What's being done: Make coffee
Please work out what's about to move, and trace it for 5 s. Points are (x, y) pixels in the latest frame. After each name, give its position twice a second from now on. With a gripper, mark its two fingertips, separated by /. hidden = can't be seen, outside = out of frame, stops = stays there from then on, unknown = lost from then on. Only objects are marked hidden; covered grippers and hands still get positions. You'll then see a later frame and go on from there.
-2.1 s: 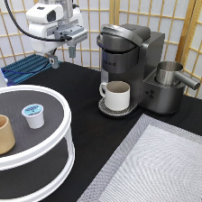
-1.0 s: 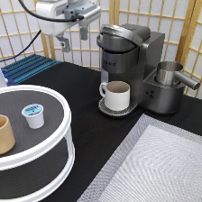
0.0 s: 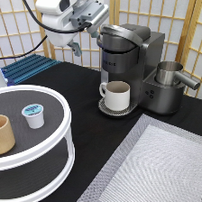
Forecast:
coffee maker lid with silver handle: (123, 37) (123, 35) (124, 31) (124, 28) (125, 24) (126, 21) stops

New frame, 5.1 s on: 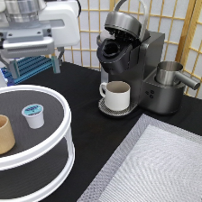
white coffee pod with blue top: (34, 116) (34, 116) (34, 116) (34, 116) (34, 116) (34, 116) (34, 113) (38, 98) (56, 68) (76, 49) (91, 33)
gripper: outside outside outside/(20, 3) (17, 6)/(17, 13) (21, 14)/(21, 21) (24, 15)/(23, 22) (24, 19)/(24, 21) (22, 5)/(22, 5) outside outside outside

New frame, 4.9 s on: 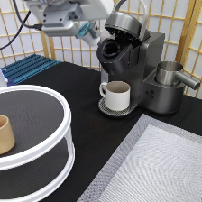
white coffee pod with blue top: (89, 34) (101, 29) (106, 31) (108, 42) (109, 46) (110, 48) stops
gripper: outside outside outside outside outside (122, 2)/(123, 2) (125, 2)/(125, 2) (127, 1)/(127, 7) outside/(110, 7) outside outside

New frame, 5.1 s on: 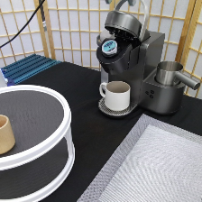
white coffee pod with blue top: (110, 49) (110, 49) (112, 48) (116, 48) (117, 49) (117, 49) (117, 49) (117, 49) (117, 49) hidden hidden
coffee maker lid with silver handle: (126, 21) (126, 21) (125, 23) (124, 27) (124, 31) (124, 32) (124, 32) (124, 32) (123, 33) (123, 37) (122, 39)

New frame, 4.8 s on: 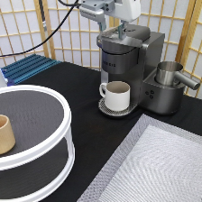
coffee maker lid with silver handle: (122, 39) (122, 39) (123, 36) (123, 34) (123, 34) (123, 34) (123, 34) (123, 34) (123, 37) (123, 39) (123, 39)
gripper: outside outside (114, 1)/(114, 8) outside/(112, 8) outside outside outside outside outside outside outside

